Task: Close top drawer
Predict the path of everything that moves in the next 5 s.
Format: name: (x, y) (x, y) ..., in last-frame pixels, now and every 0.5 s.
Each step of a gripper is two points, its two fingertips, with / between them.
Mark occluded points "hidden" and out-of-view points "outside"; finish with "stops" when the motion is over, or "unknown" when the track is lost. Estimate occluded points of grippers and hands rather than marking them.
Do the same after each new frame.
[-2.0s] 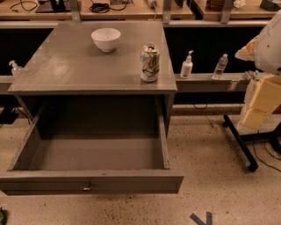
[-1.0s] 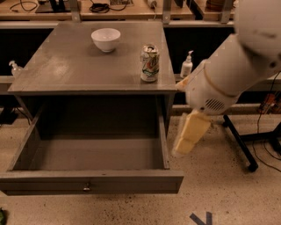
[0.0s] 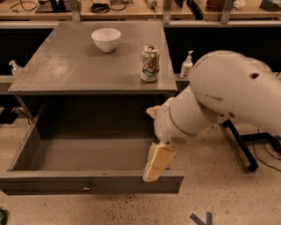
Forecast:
grey wooden drawer: (94, 146) (94, 146) (94, 146) (94, 146) (95, 143) (95, 138) (96, 131) (96, 127) (97, 126) stops
robot gripper with yellow fingers: (148, 180)/(147, 111) (138, 191)/(136, 126) (132, 192)/(129, 138) (128, 188)/(125, 147) (127, 181)/(125, 146) (128, 171)/(127, 137) (129, 158)/(129, 127) (129, 149)/(130, 121) (130, 145)/(131, 116) (130, 141)/(132, 113) (130, 139)/(133, 112)

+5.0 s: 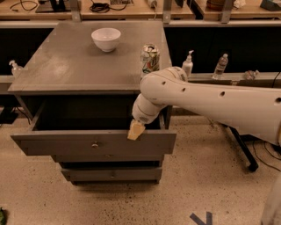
robot gripper with yellow fingers: (130, 139)/(133, 112) (132, 140)/(135, 115) (132, 146)/(136, 117) (125, 152)/(126, 141) (119, 157)/(120, 152) (115, 162)/(116, 158) (114, 163)/(115, 160) (116, 162)/(117, 158) (121, 155)/(122, 151) (122, 152)/(123, 149) (123, 148)/(124, 145)

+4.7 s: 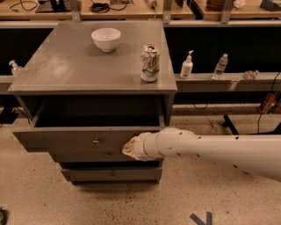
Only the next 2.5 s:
grey wooden drawer: (97, 122) (98, 120) (98, 117) (99, 115) (99, 113) (100, 112)
robot gripper with yellow fingers: (122, 152)/(123, 148) (123, 146)/(124, 143) (124, 141)/(125, 138) (125, 136)/(126, 133) (126, 133)/(127, 130) (127, 131)/(128, 129)

